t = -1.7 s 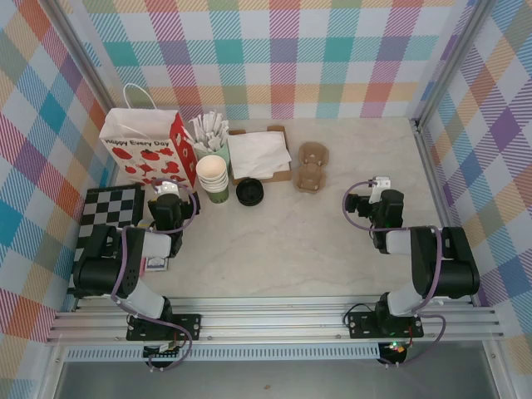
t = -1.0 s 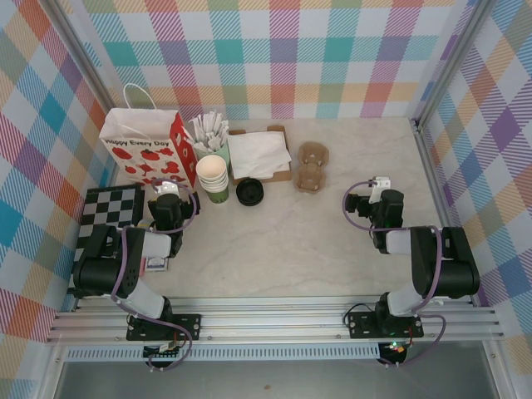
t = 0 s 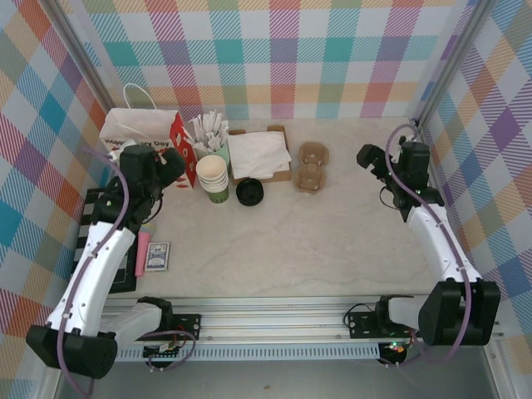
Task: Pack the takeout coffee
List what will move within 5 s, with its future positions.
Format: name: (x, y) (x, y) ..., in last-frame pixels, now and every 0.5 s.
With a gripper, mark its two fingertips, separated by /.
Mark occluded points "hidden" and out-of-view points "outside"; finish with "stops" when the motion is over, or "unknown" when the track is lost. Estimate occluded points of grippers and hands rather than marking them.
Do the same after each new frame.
green paper cup: (213, 173) (213, 173) (213, 173) (215, 174) (216, 172) (216, 167) (222, 163) (227, 159) (239, 174) (261, 217) (262, 221)
robot's left gripper: (148, 177)/(174, 158) (182, 183)/(203, 172) (193, 180)/(205, 174) (199, 176)/(204, 174) (200, 173)/(201, 173) (200, 167)/(201, 166) (194, 160)/(194, 159) (188, 142)/(189, 142) (233, 177)/(234, 177) (248, 207)/(248, 208) (250, 216)/(253, 217)
robot's right gripper: (364, 152)/(388, 167) (337, 147)/(360, 162) (337, 141)/(359, 158) (336, 143)/(358, 160) (336, 143)/(358, 160) (336, 142)/(358, 160) (324, 142)/(348, 156) (298, 147)/(323, 155) (301, 162)/(327, 165) (301, 167)/(327, 172) (284, 176)/(307, 181)

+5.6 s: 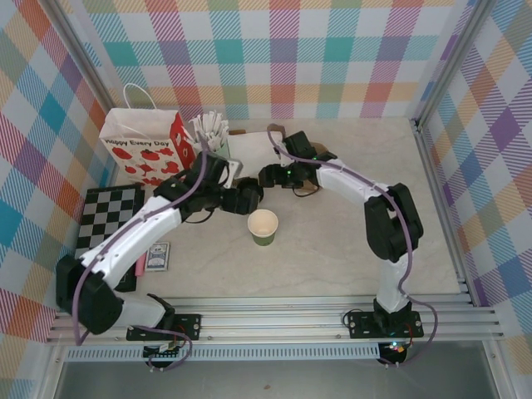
black plastic lid: (249, 190) (249, 190) (250, 192) (252, 191) (251, 186) (251, 180) (250, 177) (251, 176) (252, 174) (254, 173) (257, 178)
robot's left gripper: (226, 194)/(253, 201) (183, 207)/(209, 188) (180, 211)/(205, 191) (184, 211)/(210, 193) (192, 209)/(218, 192) (207, 200)/(232, 185) (225, 189)/(244, 179) (235, 183)/(243, 179) (236, 175)/(239, 174) (241, 170)/(244, 171) (249, 174)/(251, 175)
robot's right gripper: (261, 182)/(278, 182) (255, 185)/(268, 184) (257, 187)/(265, 186) (261, 186)/(265, 185) (264, 182)/(264, 182) (263, 171)/(263, 171) (261, 171)/(261, 171) (260, 170)/(261, 170) (255, 171)/(261, 170) (252, 169)/(264, 162) (260, 171)/(270, 162)

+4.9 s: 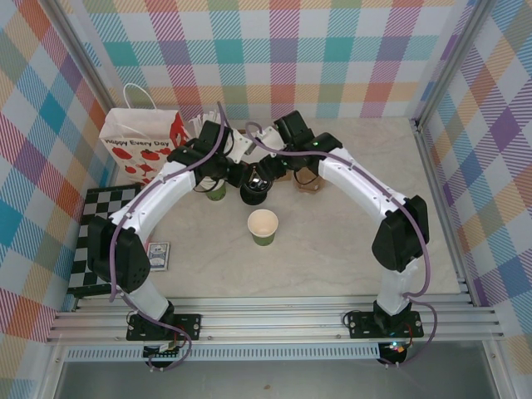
black plastic lid: (257, 178) (258, 178) (260, 177) (263, 175) (261, 168) (257, 161) (255, 163) (248, 168) (245, 171) (243, 174) (244, 178)
robot's left gripper: (248, 173)/(250, 174) (249, 174)/(251, 176) (251, 173)/(253, 174) (235, 165)/(251, 171) (209, 154)/(232, 152) (232, 158)/(243, 150) (233, 159)/(237, 161) (232, 166)/(237, 171) (236, 166)/(238, 169) (239, 170)/(239, 171) (232, 168)/(233, 168)
robot's right gripper: (259, 171)/(270, 162) (263, 174)/(271, 166) (265, 171)/(270, 167) (270, 161)/(270, 160) (262, 158)/(262, 158) (261, 154)/(261, 153) (260, 161)/(260, 161) (250, 167)/(251, 166) (246, 170)/(246, 170) (243, 171)/(243, 171) (247, 169)/(250, 139)

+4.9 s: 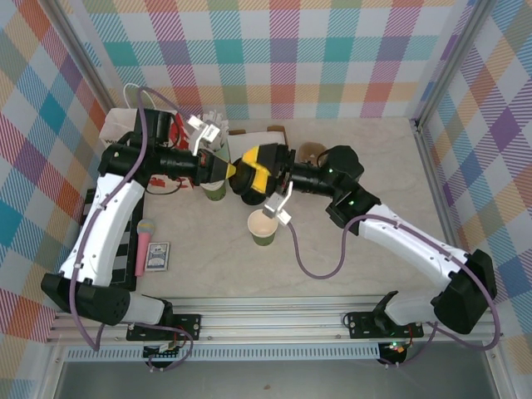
black plastic lid: (243, 176) (249, 185) (255, 194) (258, 205) (260, 216) (261, 220) stops
robot's left gripper: (235, 170)/(235, 170) (227, 163)/(228, 163) (240, 188)/(240, 188) (249, 211)/(249, 211) (252, 217)/(252, 217) stops
robot's right gripper: (243, 174)/(245, 158) (288, 143)/(318, 123) (333, 168)/(362, 183) (303, 192)/(329, 203) (285, 213)/(304, 223) (281, 220)/(297, 228) (279, 222)/(293, 229) (277, 224)/(290, 230) stops

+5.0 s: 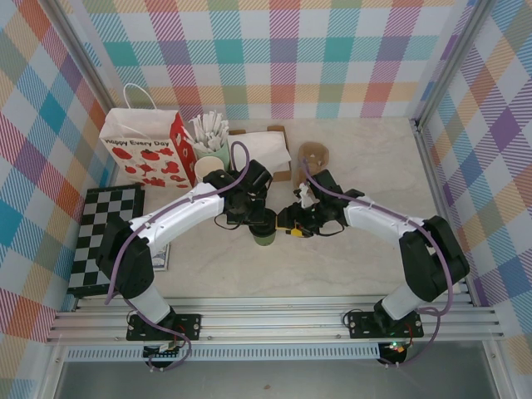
green paper cup: (263, 227) (263, 227) (263, 227) (264, 227) (269, 227) (271, 228) (272, 228) (272, 228) (274, 227) (270, 222) (263, 215)
black plastic lid: (263, 222) (263, 222) (263, 222) (264, 222) (269, 223) (271, 223) (272, 223) (272, 223) (274, 221) (269, 216) (262, 209)
robot's left gripper: (253, 221)/(254, 221) (253, 222)/(253, 222) (253, 223)/(253, 223) (253, 223)/(253, 223) (260, 213)/(261, 213) (265, 216)/(265, 216) (265, 218)/(266, 218) (265, 218)/(266, 218) (266, 217)/(267, 217) (260, 214)/(260, 214) (252, 210)/(252, 209)
robot's right gripper: (277, 227)/(287, 232) (277, 229)/(287, 234) (277, 231)/(287, 236) (276, 231)/(286, 237) (290, 213)/(301, 221) (283, 210)/(290, 216) (283, 215)/(290, 221) (282, 213)/(289, 219) (277, 202)/(294, 214) (282, 200)/(300, 215) (278, 210)/(295, 225)

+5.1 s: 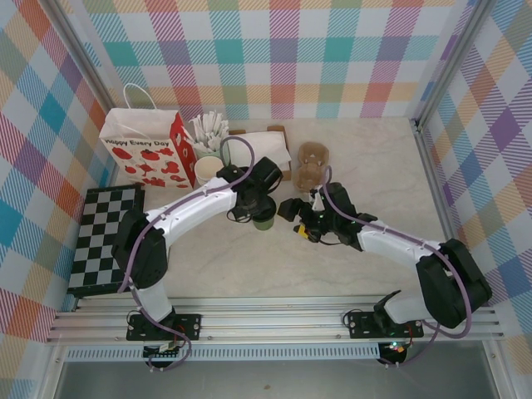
robot's right gripper: (277, 213)/(293, 228) (269, 216)/(285, 230) (268, 223)/(284, 238) (268, 223)/(282, 236) (269, 220)/(282, 233) (268, 219)/(281, 231) (266, 217)/(278, 227) (267, 220)/(280, 232) (266, 219)/(279, 229) (267, 216)/(280, 226) (265, 215)/(275, 229)

